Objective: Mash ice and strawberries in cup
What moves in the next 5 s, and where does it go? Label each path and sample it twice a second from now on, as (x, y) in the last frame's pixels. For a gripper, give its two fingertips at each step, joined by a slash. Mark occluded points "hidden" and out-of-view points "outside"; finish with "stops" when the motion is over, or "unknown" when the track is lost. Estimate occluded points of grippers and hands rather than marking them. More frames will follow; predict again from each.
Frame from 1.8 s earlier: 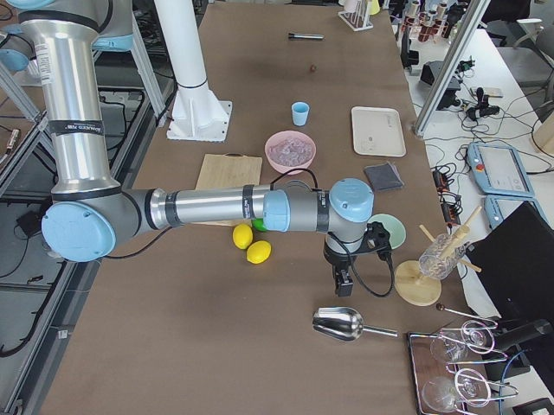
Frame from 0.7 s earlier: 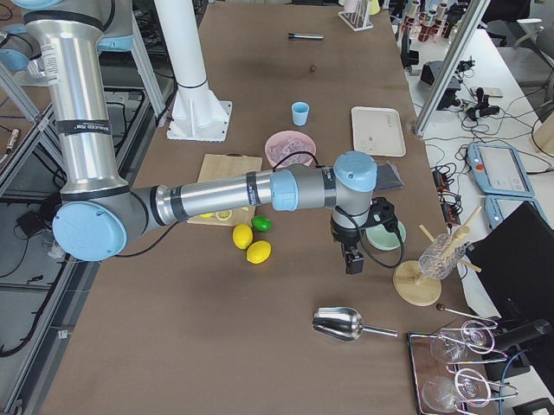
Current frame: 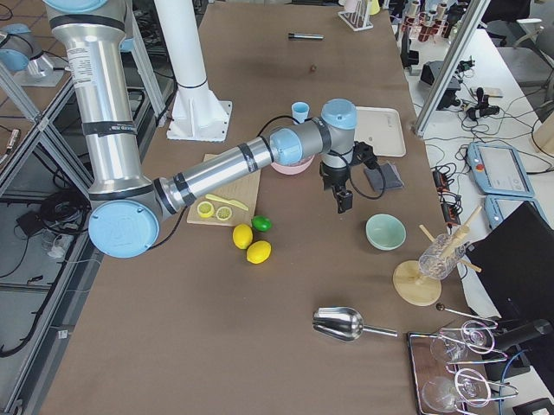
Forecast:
clear ice cube: hidden hidden (291, 151) (291, 151) (291, 151) (291, 151) (291, 151) (291, 151) (294, 147) (299, 139) (302, 129)
robot's right gripper: (328, 191)/(341, 212) (315, 154)/(325, 170) (297, 136)/(306, 149) (291, 136)/(300, 148) (289, 140)/(299, 150) (286, 142)/(296, 150) (284, 145)/(293, 151) (285, 148)/(291, 152) (289, 148)/(292, 151) (295, 139)/(298, 142) (303, 121)/(305, 124)

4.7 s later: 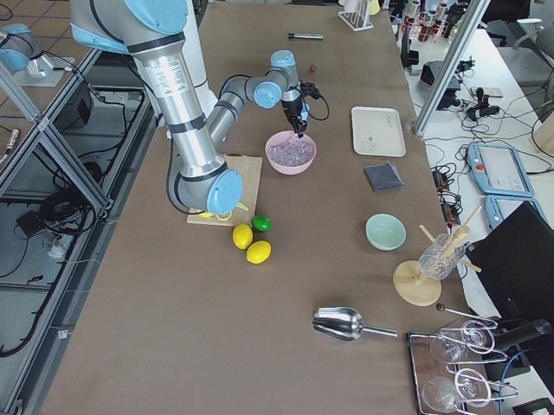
clear ice cube: (300, 137) (302, 125) (304, 113) (306, 102) (305, 102) hidden hidden hidden hidden hidden hidden
robot's right gripper: (297, 134)/(301, 137) (304, 115)/(307, 119) (306, 101)/(308, 104) (305, 97)/(307, 100) (303, 99)/(305, 102) (303, 99)/(304, 103) (302, 102)/(305, 110) (297, 111)/(304, 124) (293, 131)/(300, 144) (292, 137)/(299, 149) (291, 140)/(297, 152)

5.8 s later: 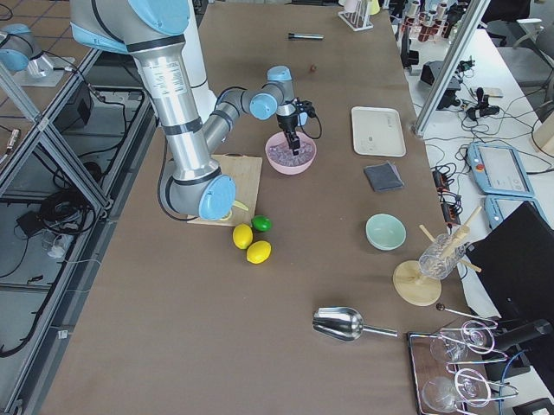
clear ice cube: (297, 157) (297, 157) (297, 157) (297, 157) (297, 157) (297, 157) (297, 157) (297, 157) (296, 157) (297, 148) (299, 129)
robot's right gripper: (291, 148)/(296, 155) (295, 150)/(298, 155) (296, 150)/(300, 155) (297, 151)/(301, 156) (297, 153)/(300, 157) (295, 154)/(298, 158) (294, 152)/(298, 157) (292, 153)/(297, 159) (292, 155)/(295, 159) (295, 153)/(297, 155) (299, 134)/(301, 137)

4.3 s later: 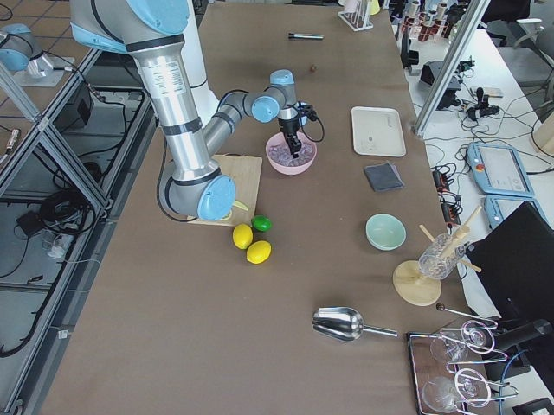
clear ice cube: (296, 157) (298, 139) (299, 120) (301, 101) (302, 102) hidden hidden hidden hidden hidden hidden
robot's right gripper: (293, 155)/(296, 158) (296, 146)/(298, 148) (302, 118)/(304, 120) (301, 98)/(302, 100) (300, 99)/(302, 102) (301, 103)/(303, 106) (295, 109)/(302, 118) (289, 132)/(299, 142) (284, 146)/(294, 155) (288, 149)/(296, 155) (291, 150)/(297, 155)

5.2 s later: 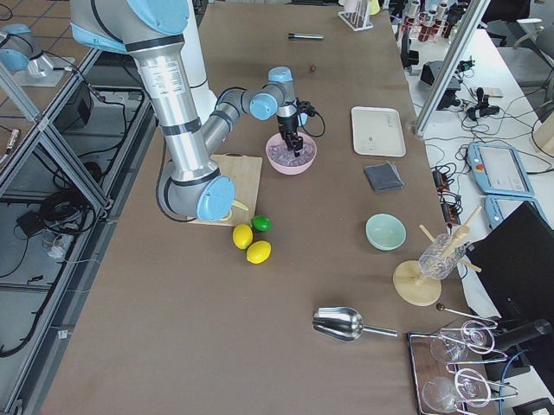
clear ice cube: (293, 159) (293, 159) (293, 159) (293, 159) (293, 159) (299, 141) (305, 124) (306, 113) (306, 103) (304, 106) hidden
robot's right gripper: (291, 151)/(297, 156) (290, 153)/(296, 159) (289, 154)/(294, 158) (289, 155)/(294, 159) (289, 156)/(292, 159) (291, 147)/(294, 150) (301, 123)/(304, 126) (307, 102)/(309, 105) (305, 97)/(307, 100) (302, 102)/(304, 105) (298, 99)/(302, 109)

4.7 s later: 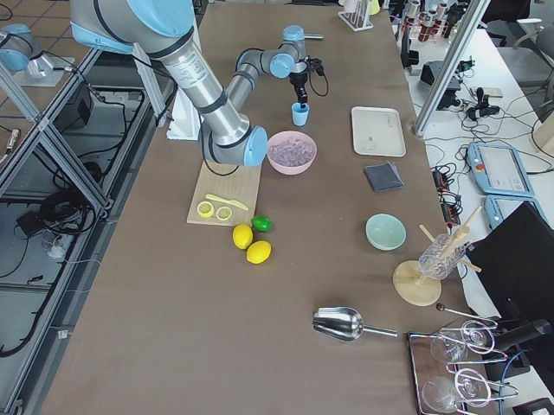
robot's left gripper: outside outside outside outside/(313, 2) (317, 11)/(319, 17) (321, 32)/(324, 39) (318, 36)/(321, 44) (310, 50)/(311, 59) (308, 60)/(308, 70) (311, 66)/(310, 75) (311, 68)/(311, 74)
robot's right gripper: (301, 103)/(303, 107) (297, 100)/(303, 111) (313, 118)/(319, 132) (335, 150)/(349, 165) (348, 177)/(366, 194) (339, 222)/(356, 245) (329, 239)/(345, 263) (325, 243)/(341, 267) (318, 240)/(333, 264) (314, 239)/(329, 263) (311, 238)/(326, 262)

